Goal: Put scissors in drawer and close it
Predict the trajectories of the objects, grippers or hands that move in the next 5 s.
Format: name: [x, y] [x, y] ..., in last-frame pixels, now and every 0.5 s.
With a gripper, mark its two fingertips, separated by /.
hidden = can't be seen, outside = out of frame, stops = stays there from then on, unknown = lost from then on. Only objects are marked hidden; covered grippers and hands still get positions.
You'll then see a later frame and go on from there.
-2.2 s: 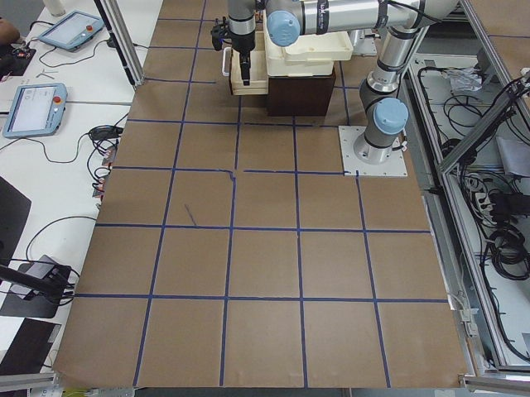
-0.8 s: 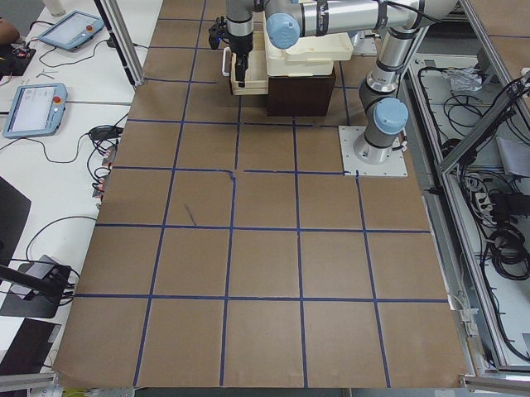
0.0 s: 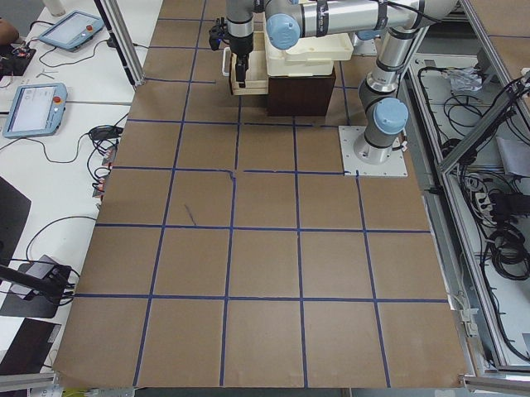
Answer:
orange-handled scissors: hidden hidden hidden hidden hidden [249, 58] [250, 60] [250, 62] [250, 65] stops
robot's left gripper: [242, 88]/[245, 70] [243, 87]/[245, 70] [243, 88]/[245, 70] [243, 87]/[246, 70] [244, 88]/[247, 71] [245, 89]/[248, 71] [245, 89]/[248, 72] [245, 90]/[248, 73] [245, 90]/[248, 73] [237, 89]/[240, 72] [217, 89]/[222, 72]
robot's right gripper: [242, 14]/[235, 13] [243, 29]/[236, 28] [244, 41]/[237, 41] [244, 49]/[237, 49] [248, 52]/[241, 51] [250, 54]/[243, 54] [252, 57]/[245, 57] [253, 60]/[246, 60] stops

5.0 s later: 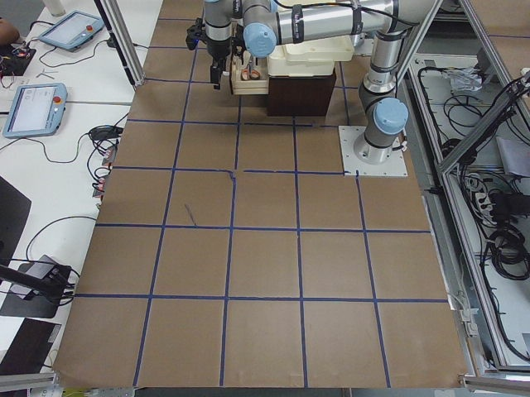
orange-handled scissors: [250, 69] [250, 69] [250, 69] [250, 69] [252, 69] [254, 69] [258, 69] [261, 69] [263, 69] hidden hidden
wooden drawer with white handle: [249, 64] [249, 64] [249, 64] [249, 64] [252, 64] [254, 64] [257, 64] [261, 64] [264, 64] [268, 64] [273, 64]
robot's left gripper: [215, 89]/[220, 72] [205, 94]/[209, 76] [203, 101]/[204, 82] [216, 98]/[215, 79] [228, 97]/[227, 79] [234, 99]/[232, 80] [239, 97]/[237, 79] [242, 96]/[240, 78] [246, 95]/[243, 77] [251, 94]/[246, 77] [256, 94]/[250, 77]
robot's right gripper: [256, 63]/[245, 62] [252, 54]/[238, 53] [246, 19]/[230, 14] outside outside outside outside outside outside stops

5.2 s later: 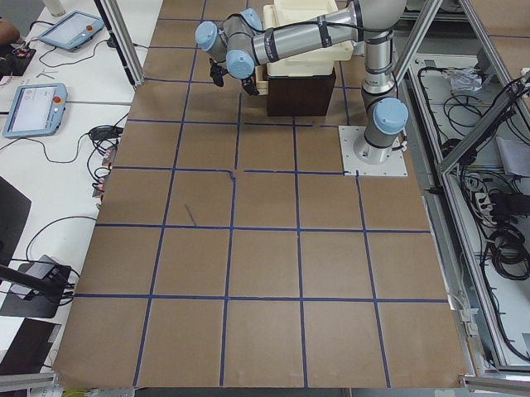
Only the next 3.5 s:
robot's left gripper: [257, 94]/[252, 77] [262, 93]/[256, 76] [267, 93]/[261, 76] [270, 93]/[264, 77] [250, 91]/[246, 74] [229, 81]/[229, 63] [233, 80]/[233, 63] [234, 81]/[234, 64]

